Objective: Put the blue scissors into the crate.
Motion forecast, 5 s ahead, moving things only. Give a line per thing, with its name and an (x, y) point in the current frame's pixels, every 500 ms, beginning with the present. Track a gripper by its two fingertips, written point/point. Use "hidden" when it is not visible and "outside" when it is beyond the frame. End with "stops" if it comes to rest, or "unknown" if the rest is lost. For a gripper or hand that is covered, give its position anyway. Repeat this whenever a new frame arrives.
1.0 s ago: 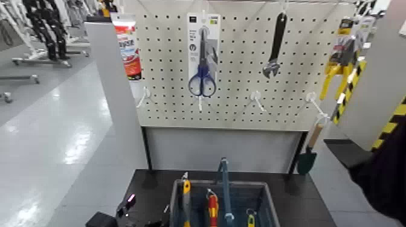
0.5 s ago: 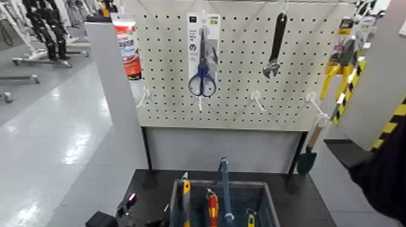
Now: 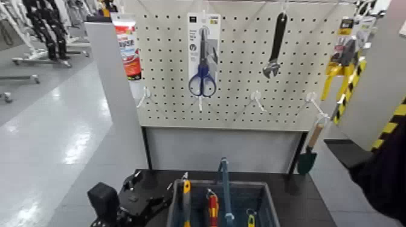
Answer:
blue scissors on white card: (203, 55) (203, 55) (203, 55) (203, 55) (203, 55) (202, 54) (201, 54) (201, 53) (202, 48) (203, 42) (203, 55)
robot's left gripper: (142, 176)/(172, 188) (151, 150)/(178, 163) (161, 124)/(184, 138) (168, 104)/(190, 119) (172, 81)/(193, 98) (181, 65)/(201, 82) (190, 53)/(207, 69) (199, 54)/(204, 58) (201, 55)/(202, 56) (203, 47)/(204, 47) (208, 48)/(208, 49)

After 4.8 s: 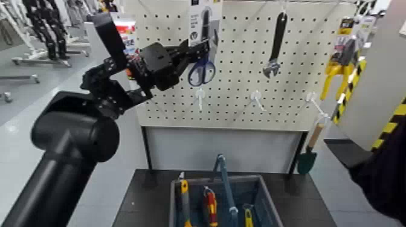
blue scissors on white card: (204, 39) (202, 81) (200, 123) (200, 156) (202, 182) (218, 212) (228, 224) stops
robot's left gripper: (206, 43)/(207, 44) (206, 74)/(206, 75) (203, 127)/(203, 127) (202, 159)/(202, 160) (203, 182)/(204, 182) (204, 186)/(211, 191) (195, 182)/(209, 195) (188, 170)/(205, 186) (161, 175)/(185, 191) (129, 199)/(162, 211) (124, 213)/(159, 223)

